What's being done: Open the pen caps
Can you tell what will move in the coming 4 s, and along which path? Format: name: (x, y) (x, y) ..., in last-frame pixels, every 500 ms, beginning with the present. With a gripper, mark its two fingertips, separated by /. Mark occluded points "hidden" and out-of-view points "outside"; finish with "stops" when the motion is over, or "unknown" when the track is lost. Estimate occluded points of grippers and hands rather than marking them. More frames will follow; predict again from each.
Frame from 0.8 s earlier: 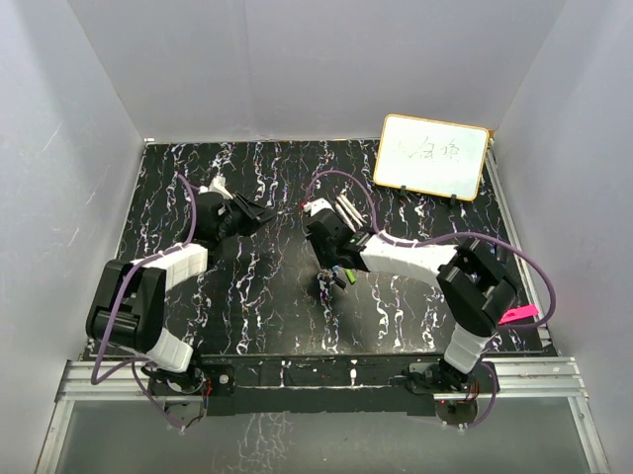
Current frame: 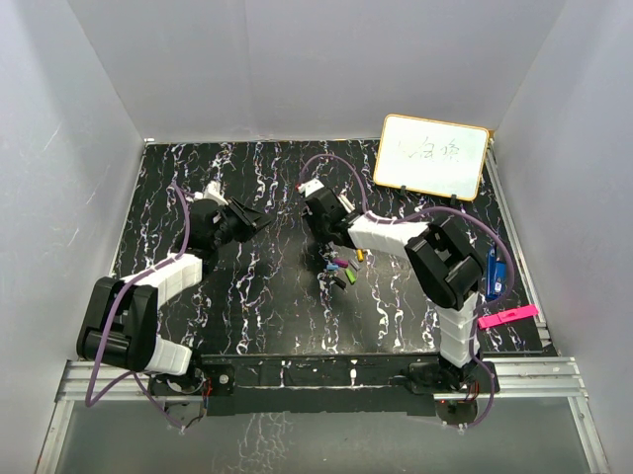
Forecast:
robot's left gripper: (270, 219)/(271, 217) (269, 218)/(271, 216) (269, 219)/(271, 217) (278, 227)/(279, 225) (299, 253)/(301, 252) (316, 266)/(320, 263) (315, 268)/(324, 262) (274, 221)/(302, 211) (217, 229)/(251, 216)
robot's right gripper: (318, 235)/(322, 233) (318, 232)/(321, 230) (316, 231)/(322, 227) (315, 230)/(324, 225) (327, 196)/(342, 191) (337, 200)/(354, 196) (338, 200)/(355, 195) (345, 196)/(384, 194) (395, 196)/(432, 209)

